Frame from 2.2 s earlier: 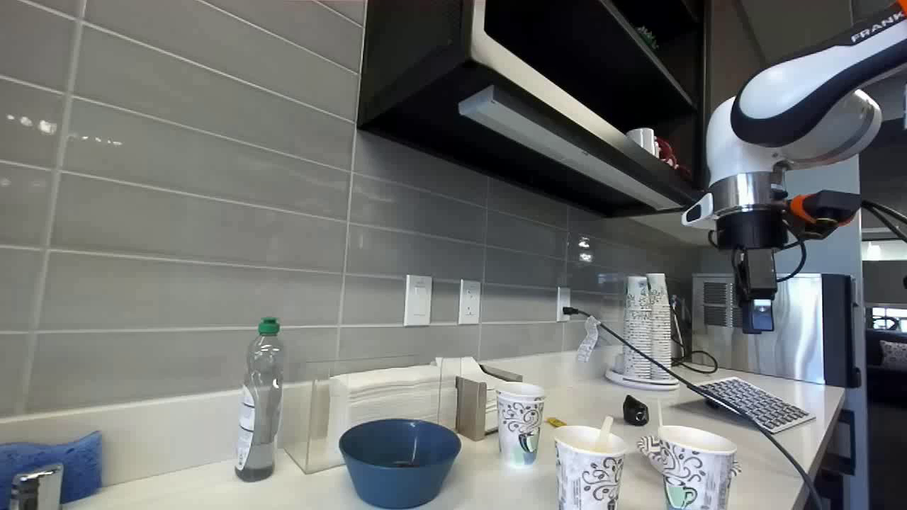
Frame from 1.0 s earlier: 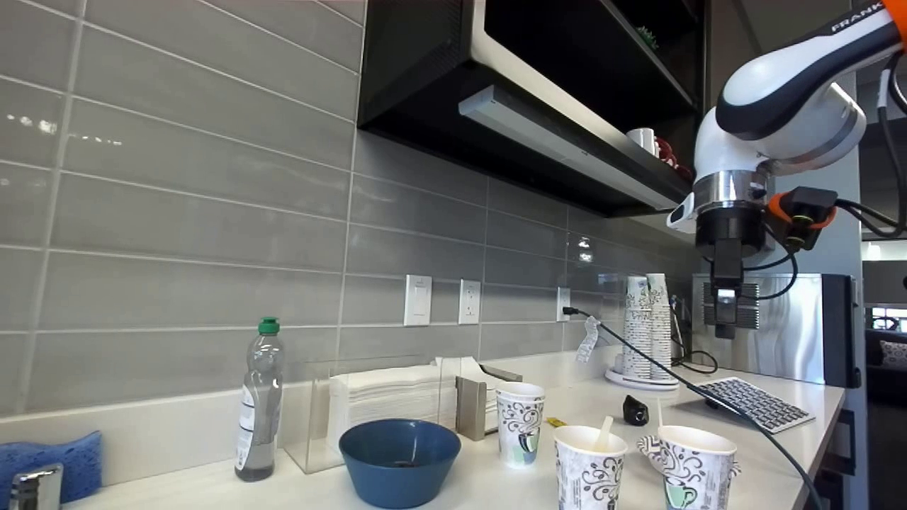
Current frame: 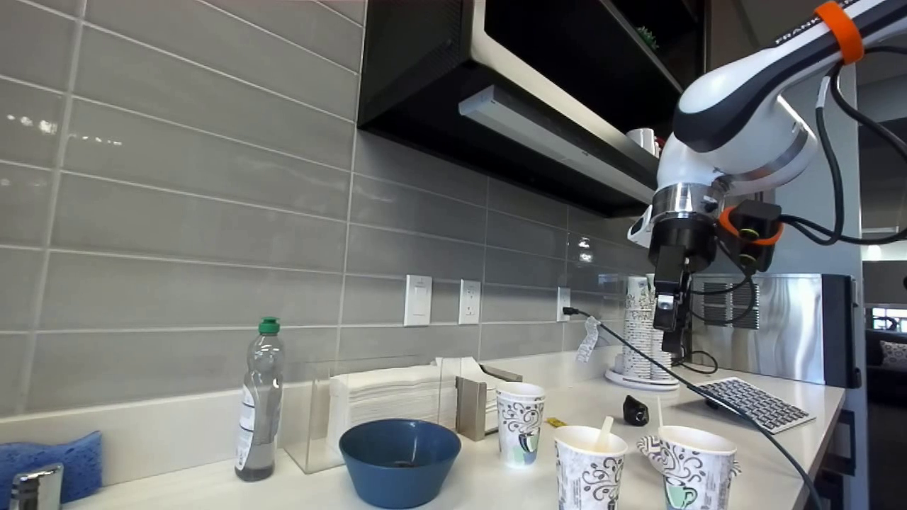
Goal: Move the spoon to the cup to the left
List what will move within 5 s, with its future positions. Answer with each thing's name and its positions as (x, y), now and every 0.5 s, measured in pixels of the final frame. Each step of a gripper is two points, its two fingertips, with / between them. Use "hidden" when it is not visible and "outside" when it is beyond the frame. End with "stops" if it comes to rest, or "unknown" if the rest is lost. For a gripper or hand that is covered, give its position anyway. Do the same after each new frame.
white plastic spoon: (591, 475) (591, 475) (591, 475) (591, 475) (591, 475) (592, 473) (595, 455) (626, 400) (637, 342) (662, 333) (712, 356)
gripper: (672, 353)/(665, 333) (639, 368)/(628, 355) (621, 400)/(606, 390) (617, 421)/(600, 412) (618, 429)/(609, 424) (615, 426)/(614, 425) (615, 409)/(614, 408) (640, 348)/(639, 347) (660, 282)/(659, 282) (674, 279)/(672, 279) (721, 301)/(719, 300)

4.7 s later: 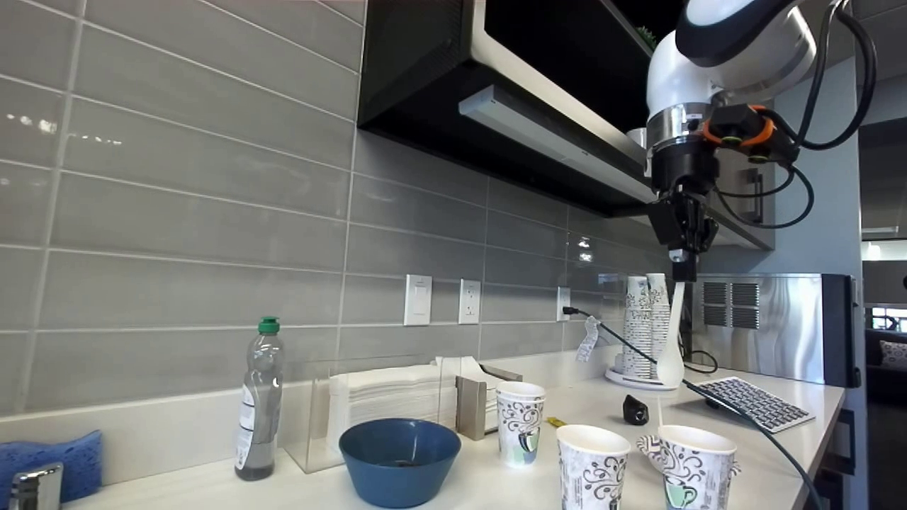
white plastic spoon: (673, 336) (727, 365) (720, 374) (707, 388) (695, 410) (702, 456) (698, 466) (693, 471) stops
gripper: (688, 284)/(686, 283) (740, 313)/(739, 312) (753, 330)/(751, 330) (725, 337)/(723, 336) (713, 365)/(711, 364) (718, 381)/(713, 379) (725, 380)/(701, 370) (696, 370)/(653, 347) (694, 375)/(649, 354) (697, 385)/(641, 374) (702, 407)/(644, 399)

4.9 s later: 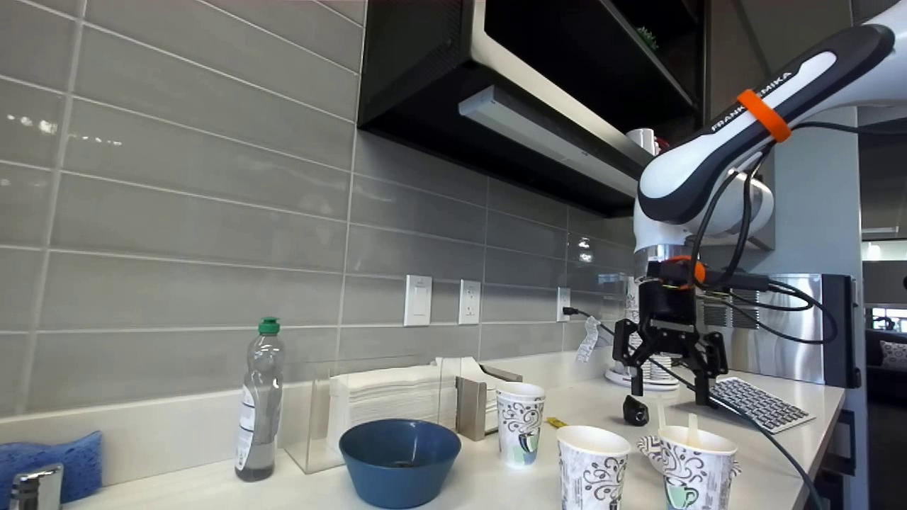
white plastic spoon: (693, 472) (693, 472) (693, 473) (693, 473) (676, 470) stops
white plastic fork: (670, 462) (670, 462) (672, 461) (675, 456) (681, 415) (676, 367) (648, 336) (603, 337) (589, 359) (595, 384) (601, 433)
patterned paper cup: (696, 475) (696, 475) (696, 475) (696, 475) (675, 470) (668, 468) stops
gripper: (703, 405)/(642, 396) (695, 411)/(651, 405) (676, 412)/(669, 411) (676, 409)/(674, 408) (684, 374)/(681, 374) (682, 322)/(679, 322) (659, 288)/(657, 288) (613, 290)/(611, 290) (605, 316)/(603, 315) (613, 339)/(611, 339) (612, 355)/(604, 352)

